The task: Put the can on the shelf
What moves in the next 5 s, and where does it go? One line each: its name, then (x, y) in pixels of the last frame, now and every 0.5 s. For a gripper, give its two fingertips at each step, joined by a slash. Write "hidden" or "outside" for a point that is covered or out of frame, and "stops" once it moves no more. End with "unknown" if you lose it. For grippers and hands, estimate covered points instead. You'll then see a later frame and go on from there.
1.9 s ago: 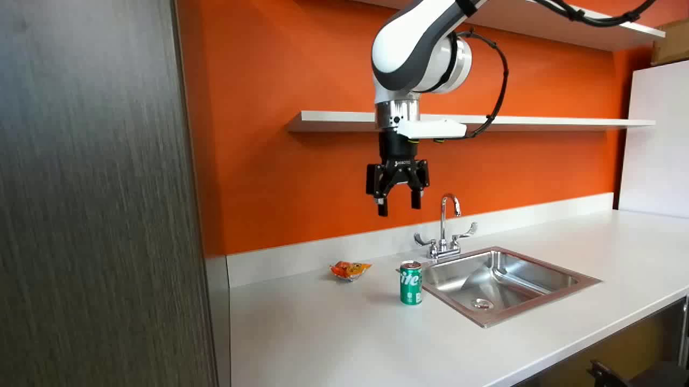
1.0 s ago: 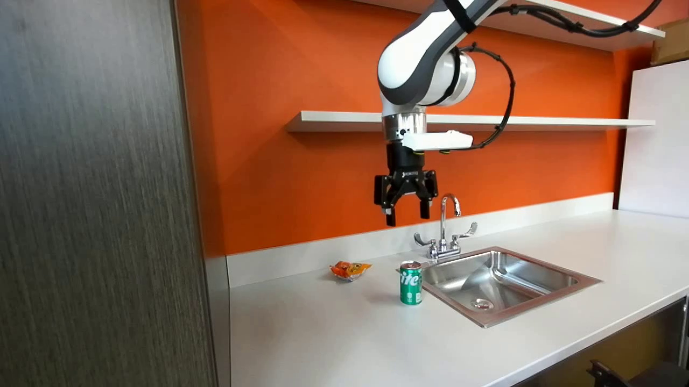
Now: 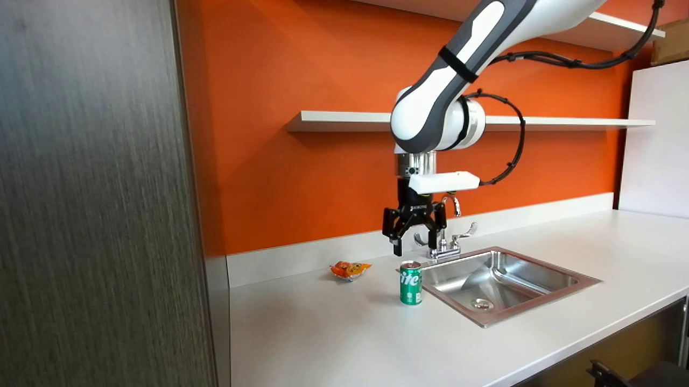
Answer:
gripper: (430, 247)/(400, 255) (430, 259)/(400, 266) (430, 273)/(400, 281) (430, 285)/(401, 292) (428, 283)/(398, 290) (428, 277)/(398, 284) (427, 273)/(396, 280) (426, 272)/(396, 278) (426, 273)/(395, 278) (422, 275)/(397, 279) (419, 276)/(398, 279)

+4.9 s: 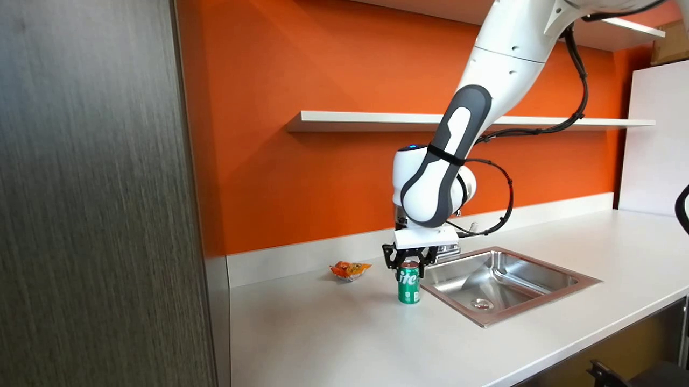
green Sprite can: (409, 283) (406, 280) (402, 266) (401, 242) (400, 218) (399, 183) (395, 142) (385, 96) (377, 71) (368, 67) (361, 76)
gripper: (419, 276)/(399, 279) (415, 273)/(395, 277) (412, 259)/(391, 262) (411, 241)/(389, 244) (411, 212)/(389, 216) (413, 177)/(389, 180) (408, 134)/(385, 136) (398, 84)/(375, 84) (392, 56)/(370, 56) (378, 58)/(358, 59) (371, 70)/(352, 71)

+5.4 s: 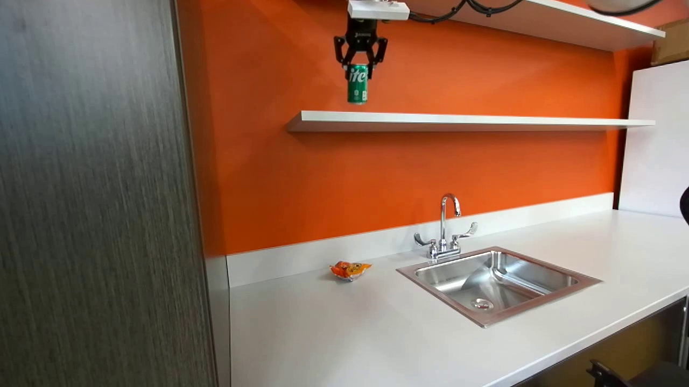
green Sprite can: (357, 84) (357, 91) (356, 95) stops
gripper: (368, 78)/(349, 79) (367, 85)/(349, 86) (366, 90)/(348, 92) (368, 91)/(347, 92) (373, 89)/(346, 91) (371, 83)/(344, 84) (370, 72)/(342, 72) (372, 65)/(343, 66) (383, 67)/(352, 68) (402, 94)/(369, 95) (416, 146)/(384, 149)

